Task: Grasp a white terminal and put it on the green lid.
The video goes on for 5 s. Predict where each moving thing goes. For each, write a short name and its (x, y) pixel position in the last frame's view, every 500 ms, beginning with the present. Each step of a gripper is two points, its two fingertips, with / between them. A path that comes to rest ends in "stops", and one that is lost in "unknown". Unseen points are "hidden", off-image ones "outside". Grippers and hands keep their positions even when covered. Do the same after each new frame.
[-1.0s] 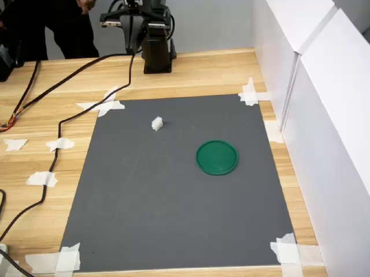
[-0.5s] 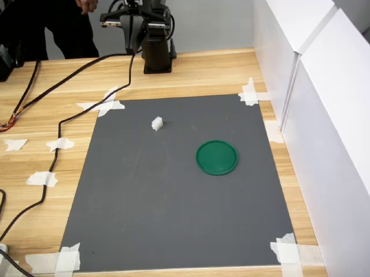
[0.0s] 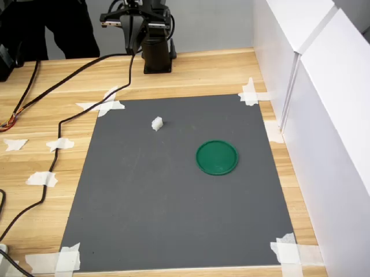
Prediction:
gripper: (133, 55)/(133, 55) (133, 55)/(133, 55) (133, 54)/(133, 54) (132, 56)/(132, 56) (143, 70)/(143, 70) (156, 78)/(147, 80) (171, 86)/(142, 95) (162, 109)/(133, 114) (167, 113)/(138, 118) (175, 117)/(147, 122) (174, 120)/(147, 125)

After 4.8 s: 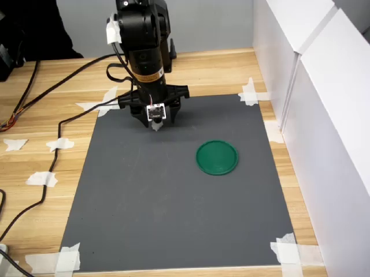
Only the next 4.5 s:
white terminal: (157, 123) (159, 128) (160, 133) (198, 148) (218, 154) stops
gripper: (174, 119)/(146, 124) (168, 122)/(152, 125) (163, 129)/(158, 129) (199, 146)/(194, 148) (222, 154)/(218, 156) (230, 150)/(215, 159) (219, 148)/(193, 159) (141, 121)/(140, 121) (140, 82)/(140, 82) (142, 59)/(142, 59)

